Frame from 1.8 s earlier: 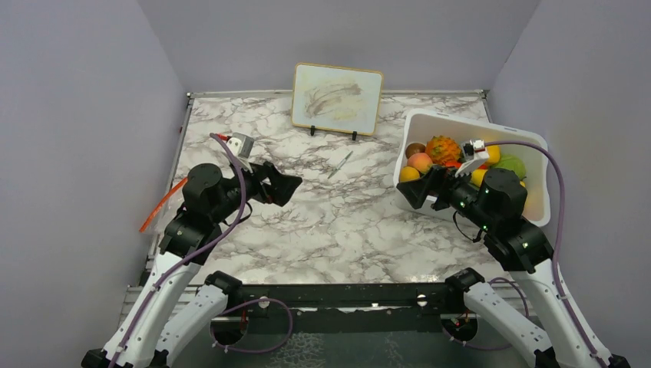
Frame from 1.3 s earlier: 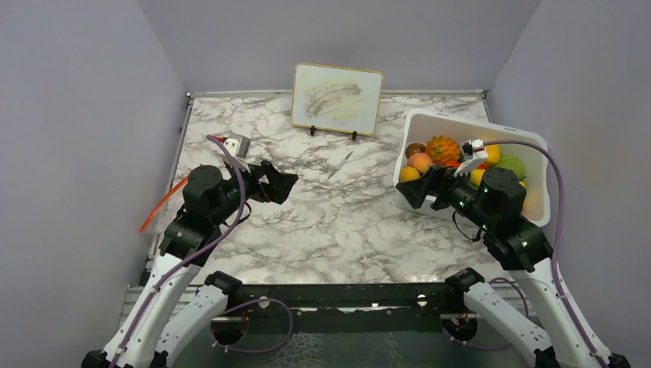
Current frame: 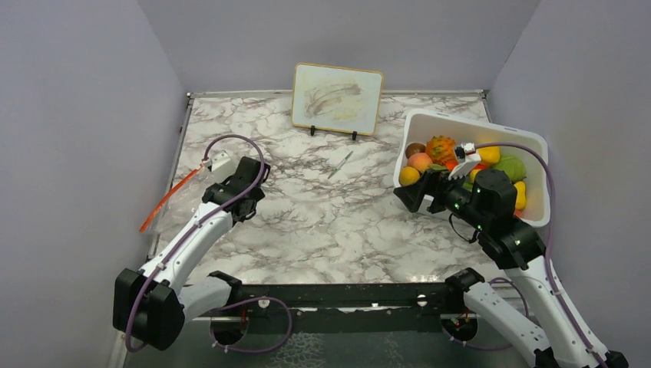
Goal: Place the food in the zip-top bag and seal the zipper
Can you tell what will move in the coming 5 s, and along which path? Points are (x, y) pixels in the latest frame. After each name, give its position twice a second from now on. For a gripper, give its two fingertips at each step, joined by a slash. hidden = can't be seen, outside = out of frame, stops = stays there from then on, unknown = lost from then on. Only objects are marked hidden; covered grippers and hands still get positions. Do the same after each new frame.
clear zip-top bag with orange zipper: (195, 208) (195, 208) (200, 208) (217, 208) (252, 210) (287, 211) (306, 216) (302, 224) (298, 228) stops
robot's left gripper: (231, 205)/(250, 193) (227, 217)/(248, 205) (245, 215)/(248, 214) (267, 210)/(267, 210) (314, 212)/(314, 212) (336, 227)/(336, 227) (333, 236)/(333, 236) (329, 240)/(329, 240) (315, 228)/(328, 234) (296, 214)/(317, 225) (287, 212)/(310, 220)
robot's right gripper: (396, 188)/(420, 185) (399, 190)/(423, 185) (402, 195)/(423, 188) (401, 197)/(417, 196) (393, 194)/(412, 190) (377, 197)/(391, 195) (357, 181)/(369, 182) (330, 180)/(344, 181) (325, 186)/(339, 183) (318, 190)/(332, 184) (321, 194)/(324, 192)

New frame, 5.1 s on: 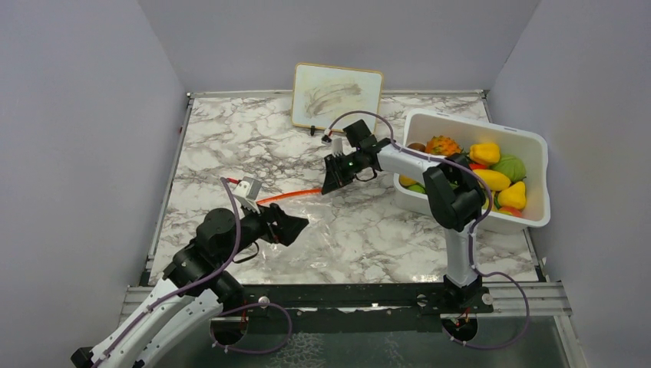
clear zip-top bag with orange zipper: (296, 230) (306, 215) (337, 174) (357, 155) (344, 175) (339, 184) (340, 187) (341, 188) (339, 190) stops
robot's left gripper: (285, 211)/(307, 219) (279, 208)/(303, 213) (282, 199)/(307, 200) (287, 197)/(308, 197) (286, 202)/(305, 200) (300, 207)/(310, 205) (301, 206)/(308, 202) (299, 201)/(305, 196) (303, 192)/(307, 186) (307, 192)/(310, 186) (310, 192)/(313, 186)
robot's right gripper: (322, 193)/(324, 193) (335, 189)/(336, 188) (368, 160)/(370, 159) (375, 172)/(377, 170) (362, 210)/(364, 209) (355, 218)/(357, 217) (355, 219)/(356, 218) (354, 223)/(355, 222) (353, 224)/(354, 223) (351, 226)/(352, 225) (349, 228)/(351, 227)

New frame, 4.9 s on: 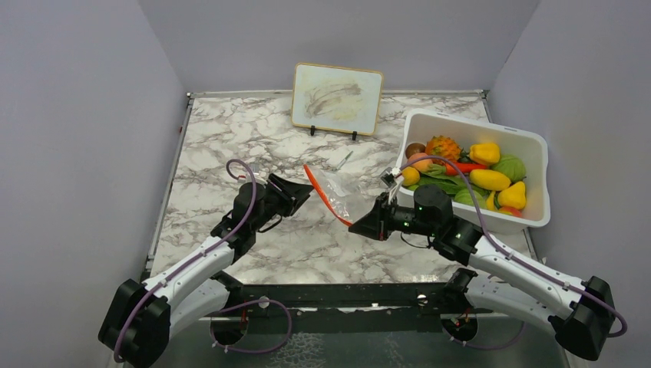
robot's left gripper: (309, 192)/(313, 186) (311, 193)/(314, 186) (312, 191)/(315, 185) (315, 192)/(319, 185) (317, 189)/(318, 185) (316, 190)/(318, 185) (315, 191)/(317, 185) (316, 191)/(318, 185) (320, 191)/(322, 185) (323, 188)/(323, 188) (322, 184)/(322, 184)
robot's right gripper: (350, 228)/(351, 227) (349, 230)/(350, 229) (349, 230)/(350, 229) (347, 230)/(348, 228) (346, 228)/(347, 227) (346, 227)/(347, 225) (346, 225)/(347, 224) (345, 228)/(345, 226) (343, 231)/(344, 230) (343, 235)/(344, 234) (347, 212)/(357, 207)

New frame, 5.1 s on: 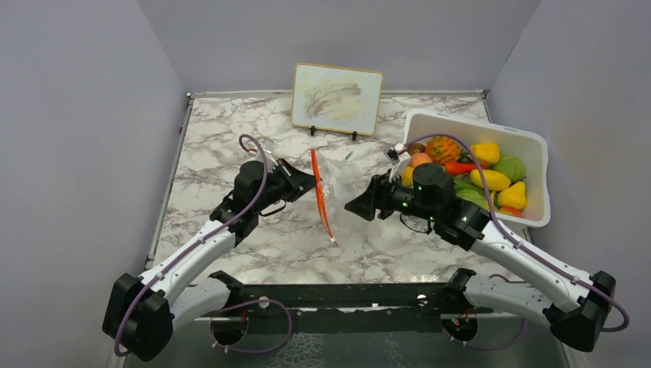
clear zip-top bag with orange zipper: (335, 193) (330, 189) (325, 193) (325, 197) (321, 194) (319, 191) (316, 187) (315, 190) (312, 192) (306, 185) (299, 182)
robot's left gripper: (321, 179)/(321, 179) (317, 177)/(317, 177) (320, 181)/(320, 181) (314, 187)/(314, 187) (294, 183)/(296, 183) (300, 183)/(317, 183) (308, 183)/(317, 183) (280, 167)/(280, 167) (292, 185)/(292, 185) (291, 174)/(291, 174) (289, 174)/(289, 174)
robot's right gripper: (346, 205)/(356, 201) (323, 197)/(335, 193) (317, 200)/(322, 198) (329, 200)/(330, 200) (343, 187)/(345, 187) (332, 186)/(333, 186) (328, 187)/(329, 186) (348, 195)/(349, 194) (338, 213)/(344, 211) (337, 187)/(358, 179) (366, 165)/(390, 159)

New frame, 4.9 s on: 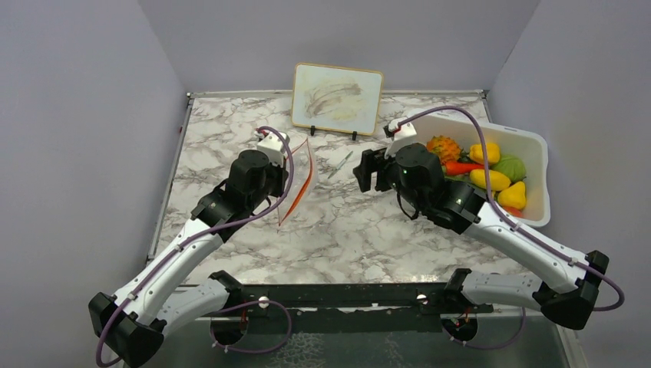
clear zip-top bag with orange zipper: (298, 180) (302, 190) (300, 191) (300, 188) (300, 188) (300, 188) (300, 188) (300, 188) (303, 189) (310, 185) (314, 182)
orange toy pineapple: (442, 151) hidden (442, 151) (442, 151) (442, 151) (442, 151) (434, 150) (425, 151) (418, 148) (422, 156) (427, 164)
yellow bell pepper: (485, 153) (485, 153) (485, 153) (486, 153) (489, 152) (495, 151) (502, 155) hidden hidden hidden hidden
robot's left gripper: (287, 172)/(287, 172) (295, 186)/(295, 186) (292, 184)/(292, 184) (291, 183)/(291, 183) (291, 183)/(291, 183) (290, 183)/(290, 183) (290, 183)/(290, 183) (290, 183)/(290, 183) (296, 185)/(296, 185) (303, 177)/(303, 177) (306, 174)/(306, 174)
robot's right gripper: (356, 168)/(381, 161) (411, 154)/(436, 155) (437, 147)/(457, 150) (427, 149)/(457, 147) (429, 149)/(457, 142) (435, 149)/(455, 144) (430, 142)/(449, 137) (419, 154)/(436, 149) (413, 146)/(431, 144) (406, 138)/(416, 136) (415, 138)/(441, 145)

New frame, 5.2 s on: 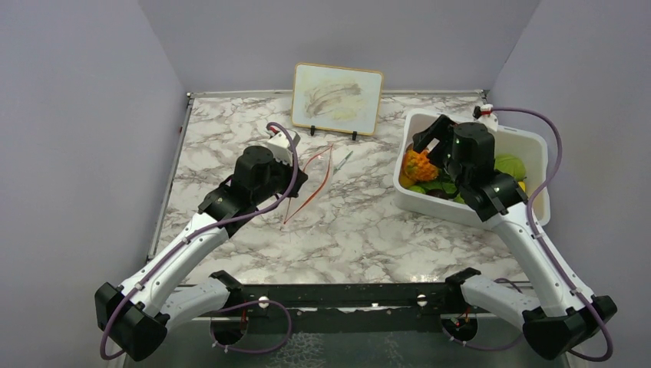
clear zip-top bag with orange zipper: (314, 182) (312, 181) (307, 177) (305, 175) (303, 175) (303, 175) (303, 175) (304, 175) (307, 177) (312, 186) (314, 194)
orange toy pineapple: (427, 166) (428, 166) (429, 166) (429, 166) (429, 166) (430, 165) (441, 154) (440, 145) (424, 147) (397, 155) (357, 163)
robot's right gripper: (417, 135)/(439, 149) (432, 141)/(442, 167) (449, 152)/(449, 182) (451, 160)/(448, 188) (448, 164)/(446, 182) (449, 165)/(449, 172) (466, 146)/(468, 152) (454, 127)/(458, 130) (437, 128)/(441, 127) (412, 132)/(415, 130) (356, 138)/(359, 134)

